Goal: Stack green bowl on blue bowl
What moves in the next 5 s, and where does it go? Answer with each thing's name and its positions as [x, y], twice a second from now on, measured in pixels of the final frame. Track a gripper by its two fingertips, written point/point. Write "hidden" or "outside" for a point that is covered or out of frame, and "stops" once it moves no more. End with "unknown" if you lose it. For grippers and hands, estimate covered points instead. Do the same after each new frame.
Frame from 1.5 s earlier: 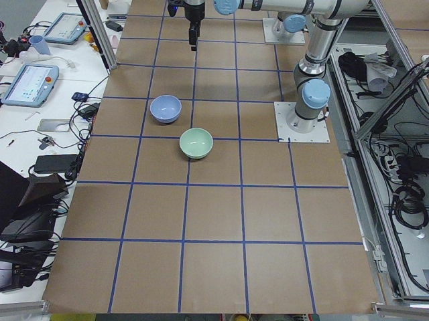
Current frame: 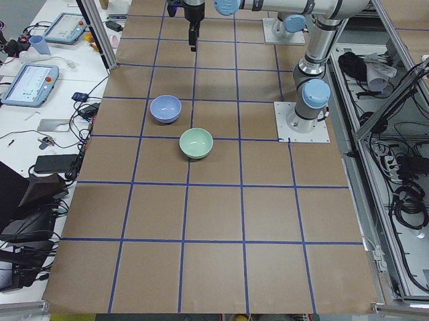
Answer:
robot gripper: [194, 51]/[194, 46] [192, 70]/[192, 64] [190, 88]/[189, 81] [190, 110]/[189, 102] [190, 133]/[190, 125] [191, 148]/[190, 139] [191, 157]/[191, 147] [191, 165]/[192, 155] [193, 167]/[193, 157] [195, 166]/[195, 159] [197, 161]/[196, 158]

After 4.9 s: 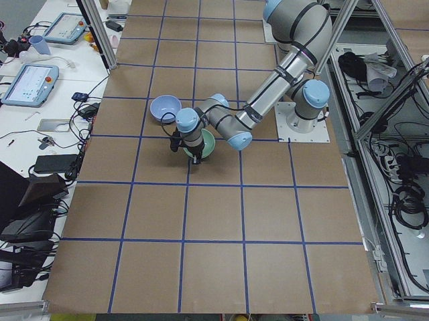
green bowl: [198, 143] [199, 138] [200, 133] [199, 128] [192, 122] [185, 115] [179, 109] [173, 105] [166, 100] [166, 103] [165, 106]
robot gripper: [197, 162]/[196, 159] [197, 158]/[196, 155] [196, 153]/[196, 150] [194, 148]/[194, 146] [189, 141]/[189, 139] [183, 135]/[183, 132] [178, 128]/[177, 125] [173, 123]/[172, 120] [168, 118]/[167, 115] [167, 117]/[166, 113] [167, 117]/[166, 111]

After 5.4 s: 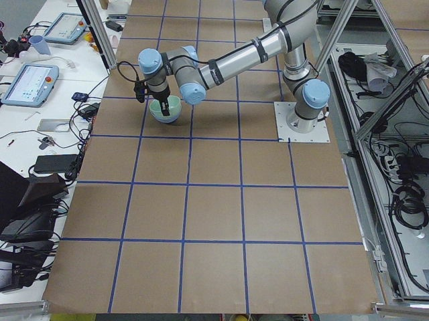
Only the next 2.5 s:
robot gripper: [166, 116]/[166, 109] [175, 93]/[174, 87] [184, 70]/[183, 64] [191, 54]/[190, 49] [194, 49]/[194, 44] [194, 48]/[194, 43]

